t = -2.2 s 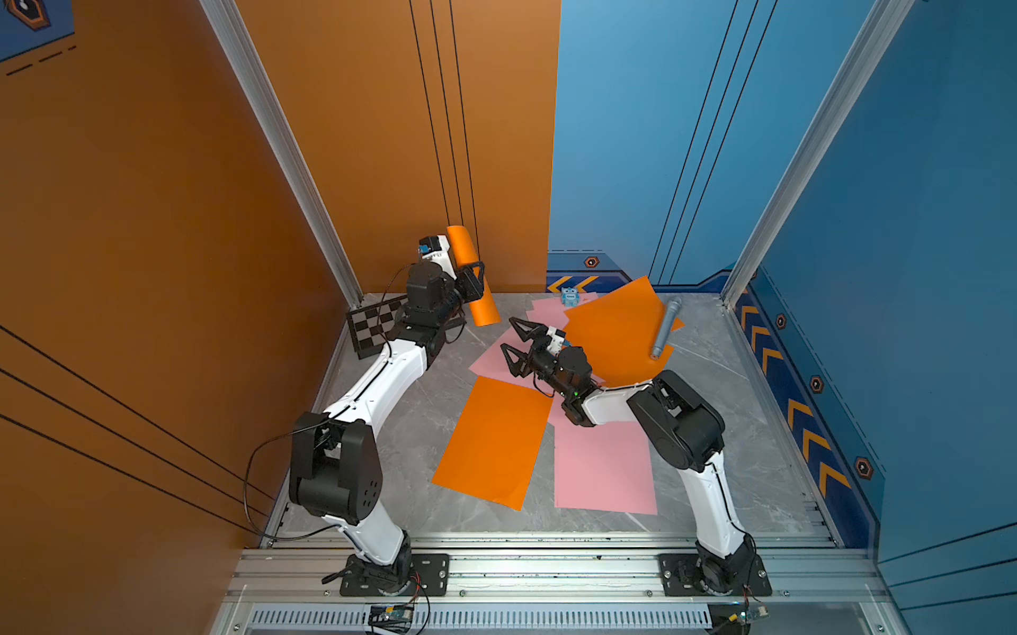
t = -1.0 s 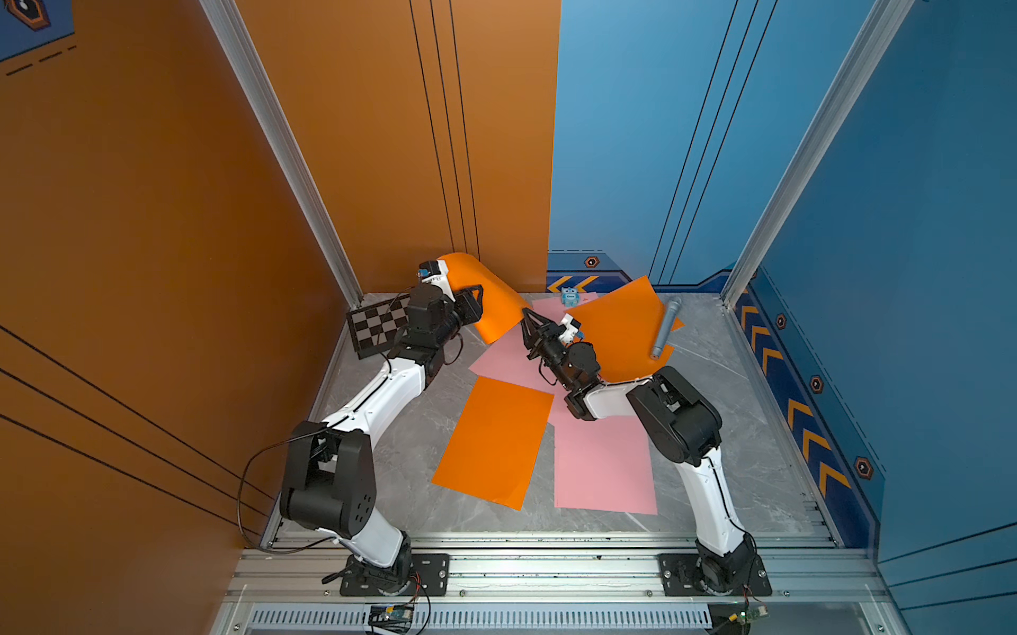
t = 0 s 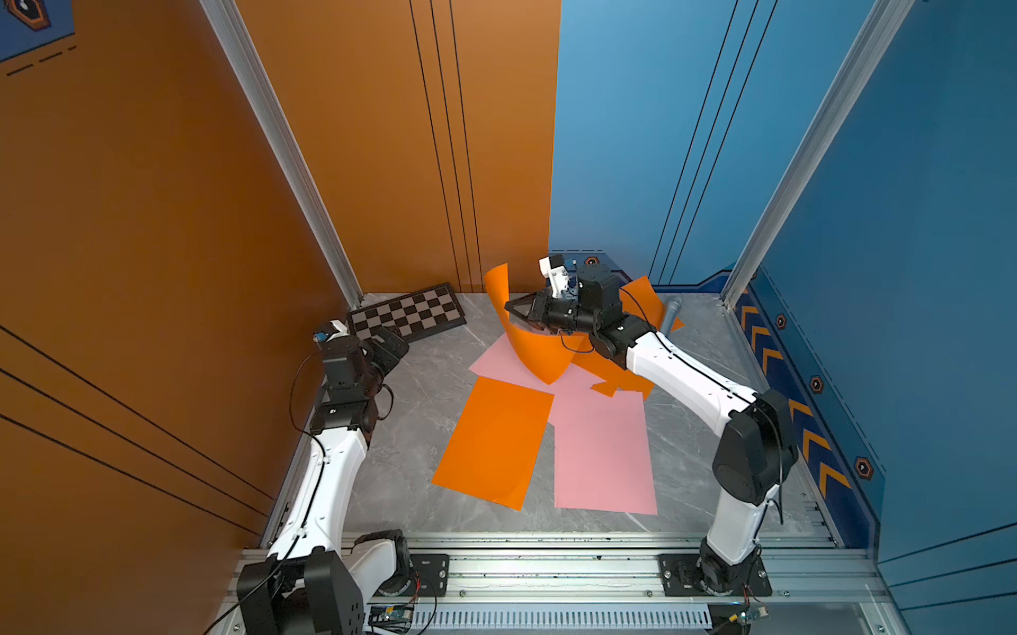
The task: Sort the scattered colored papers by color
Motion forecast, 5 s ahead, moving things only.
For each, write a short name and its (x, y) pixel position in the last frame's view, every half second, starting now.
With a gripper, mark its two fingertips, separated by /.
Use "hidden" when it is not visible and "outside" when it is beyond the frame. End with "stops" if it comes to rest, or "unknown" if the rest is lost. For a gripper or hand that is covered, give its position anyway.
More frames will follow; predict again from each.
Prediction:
orange paper sheet 1: (536, 332) (504, 369) (487, 409) (491, 439) (493, 440) (493, 440) (485, 441) (474, 447) stops
orange paper sheet 2: (494, 441) (494, 441) (494, 441) (494, 441) (494, 441) (494, 441) (486, 441) (474, 447) stops
robot's left gripper: (370, 356)/(397, 329) (371, 371)/(397, 342) (371, 371)/(396, 342) (403, 372)/(430, 347) (463, 391)/(494, 377) (480, 404)/(511, 393) (464, 414)/(494, 398) (443, 427)/(473, 407) (482, 360)/(513, 346) (537, 324)/(563, 318) (550, 327)/(573, 322)
robot's right gripper: (505, 306)/(506, 307) (487, 376)/(488, 376) (533, 379)/(534, 380) (540, 415)/(540, 415) (536, 412)/(541, 415) (566, 408)/(567, 408) (611, 433)/(612, 433) (616, 441)/(616, 441) (635, 393)/(651, 405) (648, 355)/(672, 375) (649, 327)/(668, 336)

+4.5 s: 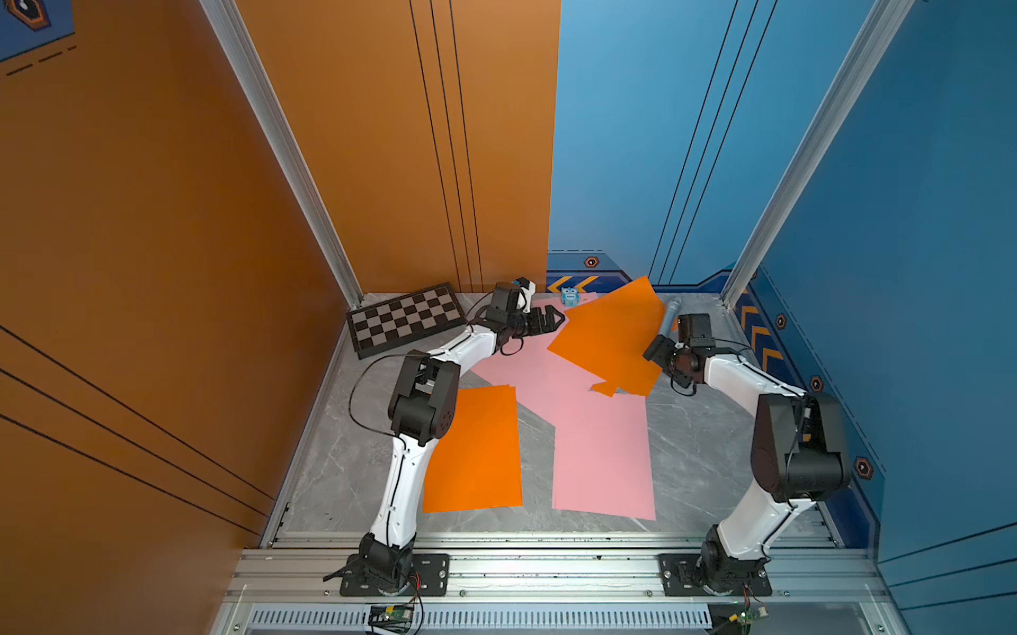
orange paper sheet 3: (612, 348) (612, 348) (619, 348) (633, 348) (644, 346) (644, 346) (644, 346) (644, 346) (639, 347) (632, 355) (628, 353)
orange paper sheet 4: (625, 319) (625, 319) (625, 319) (630, 319) (646, 320) (647, 322) (647, 322) (647, 322) (643, 321) (636, 319) (633, 318)
grey cylinder: (664, 329) (663, 329) (669, 331) (685, 336) (698, 343) (695, 351) (696, 352) (699, 355) (691, 351) stops
robot's left gripper: (540, 324)/(565, 318) (550, 328)/(573, 323) (549, 336)/(572, 330) (553, 330)/(575, 322) (574, 335)/(595, 323) (577, 346)/(595, 327) (588, 351)/(605, 329) (592, 352)/(609, 328) (591, 351)/(608, 327) (585, 345)/(599, 323) (590, 335)/(604, 315)
robot's right gripper: (647, 351)/(671, 371) (649, 326)/(669, 335) (662, 324)/(680, 332) (674, 329)/(687, 337) (693, 336)/(704, 344) (681, 352)/(699, 360) (661, 318)/(688, 330) (651, 325)/(673, 339) (635, 321)/(653, 339) (622, 321)/(638, 339) (619, 320)/(635, 338)

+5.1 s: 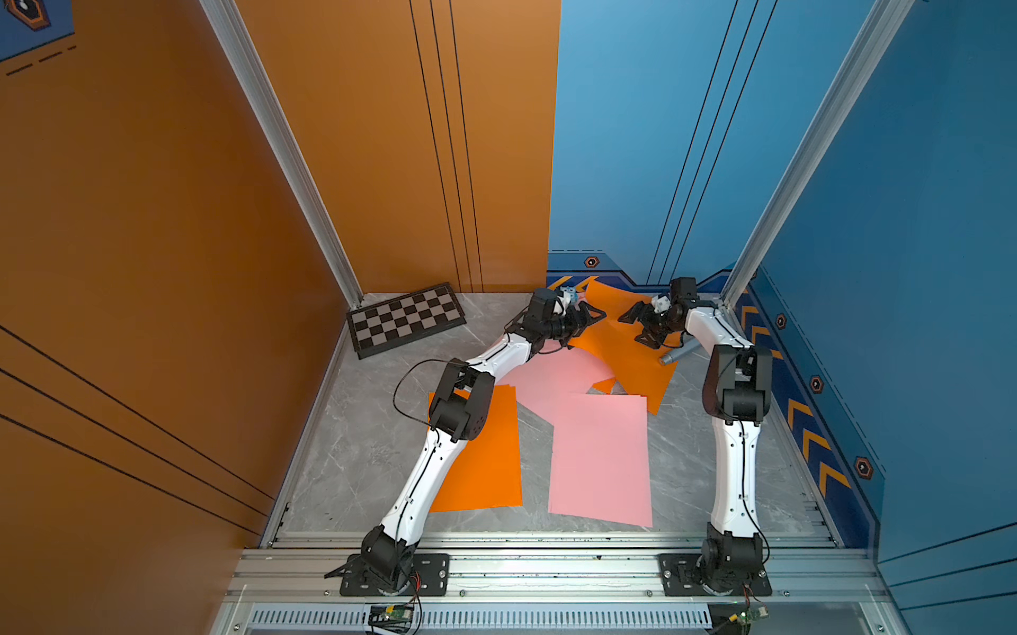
orange paper sheet 3: (628, 352) (627, 358) (624, 362) (621, 364) (617, 365) (613, 364) (611, 362) (608, 359) (609, 353) (613, 346) (610, 342)
robot's left gripper: (591, 333)/(605, 314) (596, 323)/(604, 314) (580, 346)/(592, 336) (557, 352)/(573, 343) (560, 345)/(576, 336) (557, 349)/(575, 340) (559, 348)/(576, 339) (564, 353)/(581, 343) (566, 356)/(584, 345) (569, 350)/(587, 335) (565, 348)/(575, 330)
robot's right gripper: (619, 320)/(635, 338) (618, 320)/(634, 338) (618, 320)/(634, 338) (618, 320)/(634, 338) (618, 319)/(633, 338) (626, 342)/(648, 360) (646, 374)/(674, 395) (637, 365)/(663, 385) (615, 354)/(635, 374) stops

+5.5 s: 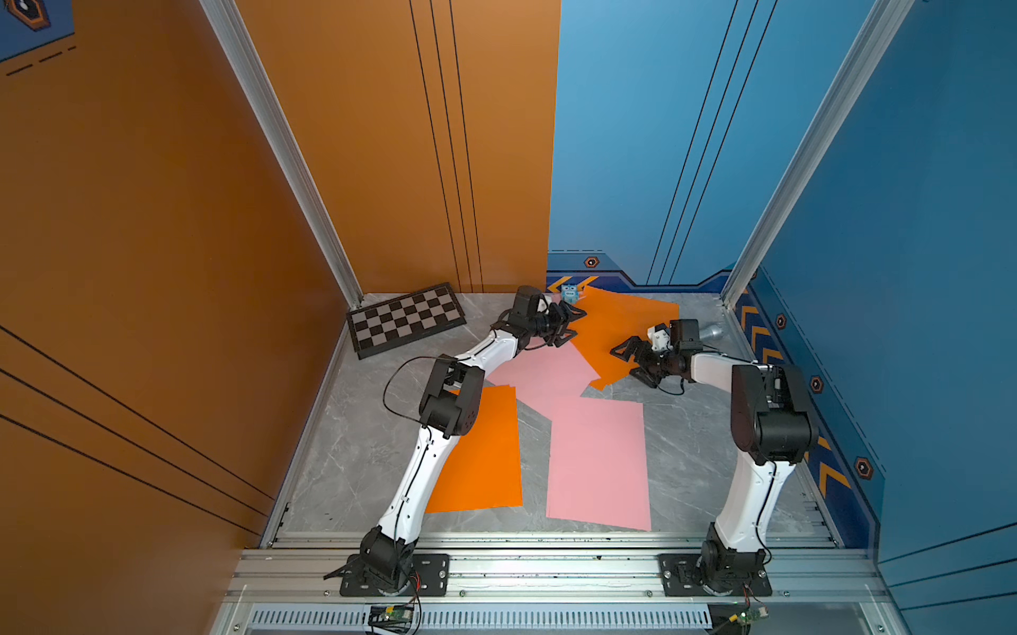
orange paper sheet 3: (605, 338) (603, 337) (600, 337) (600, 337) (604, 330) (599, 319) (569, 349) (494, 438) (485, 441) (476, 444) (470, 446)
robot's left gripper: (577, 331)/(586, 313) (564, 344)/(579, 326) (572, 345)/(588, 327) (576, 342)/(586, 329) (580, 330)/(581, 329) (582, 297)/(582, 297) (548, 330)/(548, 330) (471, 437)/(472, 437) (447, 435)/(448, 435) (428, 439)/(451, 432) (404, 419)/(444, 405)
robot's right gripper: (611, 353)/(630, 373) (610, 353)/(629, 373) (594, 354)/(613, 373) (590, 353)/(608, 371) (591, 353)/(610, 372) (630, 353)/(648, 377) (630, 351)/(647, 375) (615, 356)/(632, 378) stops

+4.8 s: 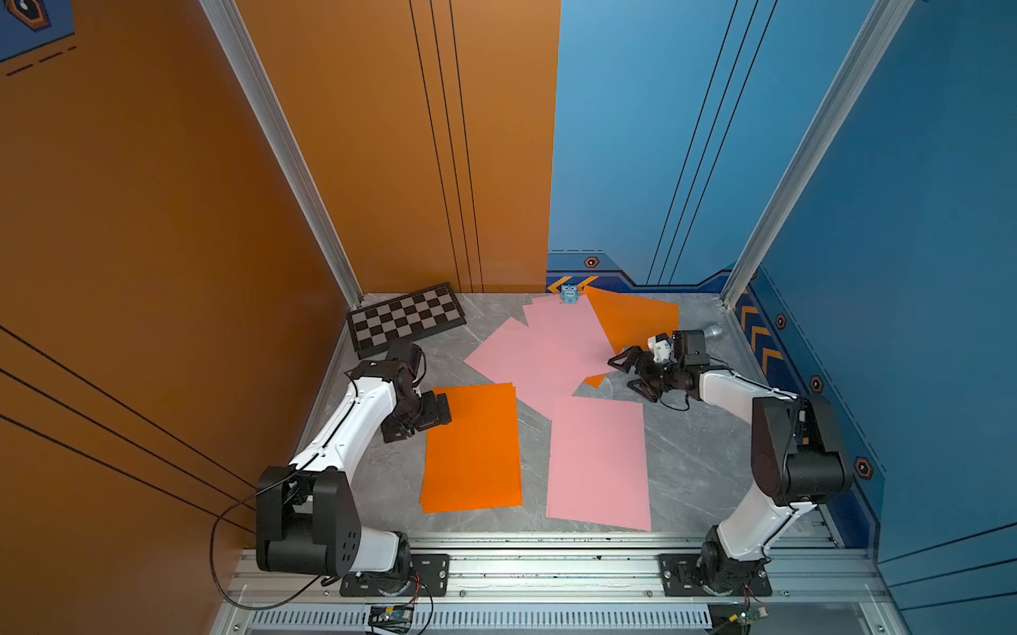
pink paper sheet 1: (572, 341) (572, 341) (572, 341) (572, 341) (573, 339) (576, 339) (579, 340) (582, 341) (587, 342) (593, 343) (583, 346)
robot's left gripper: (407, 436)/(447, 422) (443, 376)/(478, 362) (513, 341)/(539, 324) (529, 344)/(552, 324) (534, 343)/(555, 322) (539, 342)/(558, 321) (556, 330)/(571, 307) (566, 326)/(579, 303) (569, 327)/(582, 305) (571, 318)/(584, 297) (557, 351)/(573, 329)
robot's right gripper: (609, 362)/(628, 384) (604, 345)/(627, 362) (592, 327)/(617, 341) (588, 321)/(612, 334) (584, 324)/(606, 338) (579, 327)/(600, 341) (574, 330)/(594, 345) (568, 338)/(588, 353) (574, 337)/(593, 354) stops

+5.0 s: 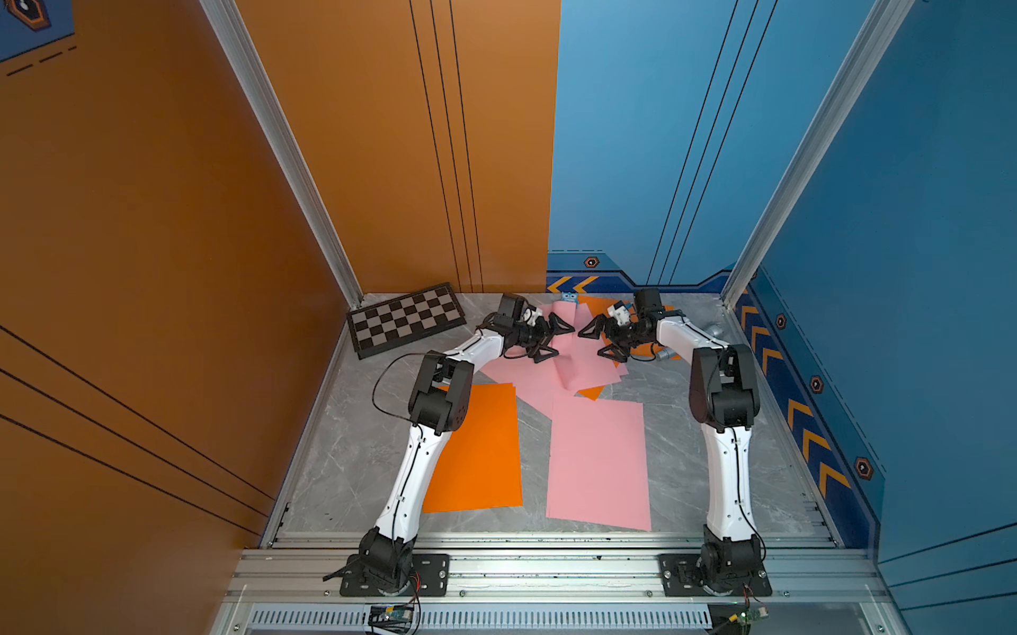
pink paper sheet 1: (583, 346) (576, 347) (578, 347) (586, 345) (601, 329) (610, 327) (608, 331) (617, 381) (623, 418) (611, 436) (601, 451)
robot's left gripper: (557, 351)/(573, 329) (544, 354)/(562, 333) (554, 339)/(555, 338) (564, 320)/(564, 319) (603, 304)/(603, 304) (597, 309)/(597, 309) (592, 301)/(593, 301) (598, 338)/(598, 338) (620, 388)/(621, 388) (569, 435)/(570, 435) (578, 440)/(579, 440)
robot's right gripper: (580, 335)/(599, 353) (580, 335)/(598, 353) (579, 335)/(599, 353) (599, 333)/(622, 352) (618, 329)/(638, 351) (646, 296)/(639, 321) (642, 295)/(630, 320) (650, 317)/(665, 343) (668, 331)/(689, 358) stops

